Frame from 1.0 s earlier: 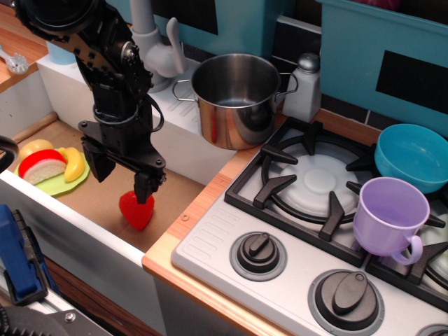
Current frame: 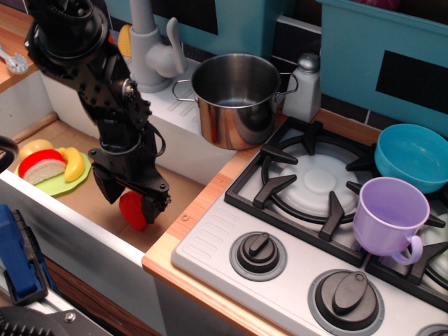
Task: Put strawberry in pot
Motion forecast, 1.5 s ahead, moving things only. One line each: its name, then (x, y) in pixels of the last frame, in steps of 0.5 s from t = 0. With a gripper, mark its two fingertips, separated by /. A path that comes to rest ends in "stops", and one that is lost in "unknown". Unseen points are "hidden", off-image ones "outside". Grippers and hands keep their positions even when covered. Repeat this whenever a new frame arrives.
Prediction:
red toy strawberry: (137, 209) (134, 212) (132, 162) (170, 83)
black robot gripper: (112, 203)/(150, 223) (114, 214)/(147, 230) (108, 167)/(146, 186) (143, 83)/(185, 111)

